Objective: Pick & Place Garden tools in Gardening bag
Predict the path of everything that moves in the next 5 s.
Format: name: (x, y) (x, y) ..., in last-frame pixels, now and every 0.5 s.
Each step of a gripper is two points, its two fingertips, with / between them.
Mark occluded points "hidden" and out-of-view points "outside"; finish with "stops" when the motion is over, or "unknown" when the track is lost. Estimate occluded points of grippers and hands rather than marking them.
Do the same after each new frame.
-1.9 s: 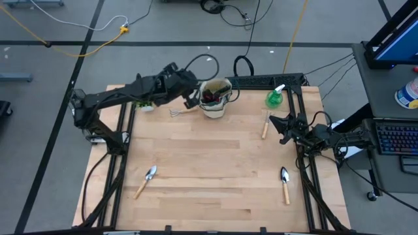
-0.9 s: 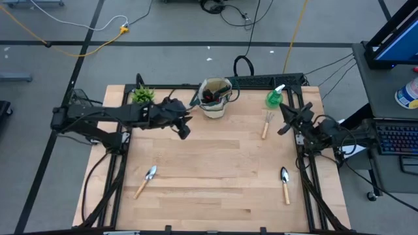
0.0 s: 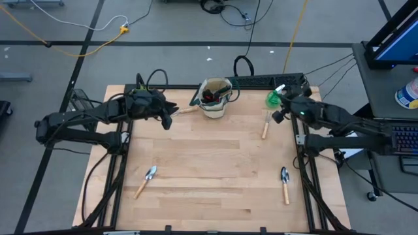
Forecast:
robot's right gripper: (279, 94)/(279, 94) (280, 91)/(280, 90) (279, 92)/(282, 85) (279, 94)/(281, 84) (281, 92)/(281, 83) (280, 93)/(279, 85) (282, 95)/(280, 86) (283, 94)/(281, 86) (286, 97)/(285, 88) stops

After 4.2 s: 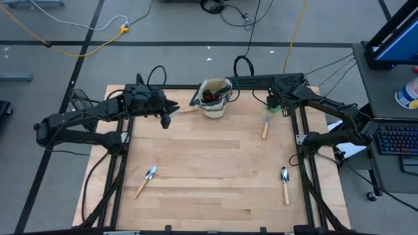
robot's right gripper: (284, 98)/(283, 89) (283, 98)/(282, 90) (283, 102)/(283, 93) (279, 105)/(278, 96) (280, 107)/(278, 99) (278, 110)/(275, 101) (277, 109)/(275, 101) (277, 111)/(276, 106) (277, 107)/(276, 105) (285, 106)/(285, 103) (288, 97)/(288, 90)

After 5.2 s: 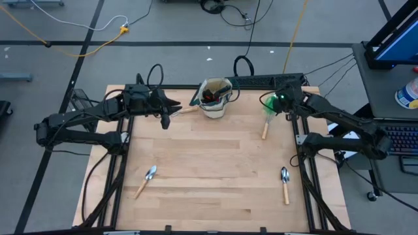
green spray bottle: (274, 102) (274, 102) (274, 102) (274, 102) (274, 102) (273, 102) (273, 101) (270, 101) (257, 100) (239, 91) (228, 86)
robot's right gripper: (285, 99)/(285, 90) (278, 98)/(277, 89) (277, 97)/(276, 88) (276, 100)/(275, 90) (276, 100)/(275, 91) (276, 98)/(275, 93) (275, 96)/(275, 94) (272, 98)/(272, 96) (258, 103)/(258, 101) (247, 95)/(248, 93) (232, 87)/(232, 85)

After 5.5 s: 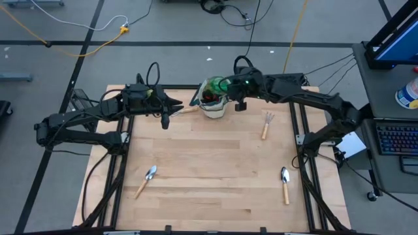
green spray bottle: (222, 85) (222, 86) (219, 88) (218, 88) (217, 88) stops
robot's right gripper: (227, 88)/(227, 85) (229, 88)/(229, 86) (226, 93)/(226, 91) (226, 89)/(226, 87) (227, 92)/(227, 89) (223, 86)/(223, 81) (220, 87)/(220, 84) (220, 86)/(220, 85) (219, 92)/(218, 91) stops

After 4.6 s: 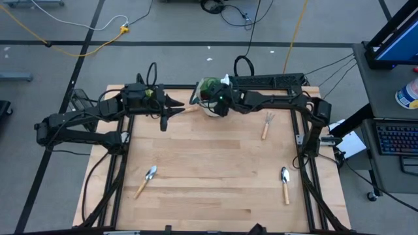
robot's right gripper: (217, 91)/(217, 90) (217, 94)/(216, 93) (218, 95)/(218, 95) (218, 97)/(217, 97) (214, 94)/(211, 93) (211, 91)/(208, 90) (207, 90)/(205, 88) (210, 85)/(208, 83) (235, 86)/(235, 84) (254, 91)/(255, 89) (262, 104)/(263, 102)

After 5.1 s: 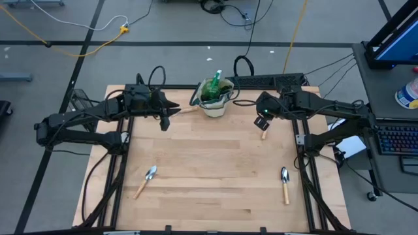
robot's left gripper: (180, 105)/(181, 109) (178, 105)/(179, 109) (177, 102)/(178, 106) (176, 100)/(177, 103) (174, 101)/(175, 104) (161, 98)/(162, 101) (161, 105)/(162, 109) (163, 110)/(163, 113) stops
robot's right gripper: (262, 107)/(264, 105) (264, 113)/(269, 109) (269, 117)/(276, 116) (266, 122)/(273, 123) (267, 120)/(273, 121) (265, 120)/(272, 121) (265, 124)/(272, 126) (268, 125)/(274, 127) (260, 120)/(266, 122) (260, 121)/(266, 123) (262, 123)/(266, 125)

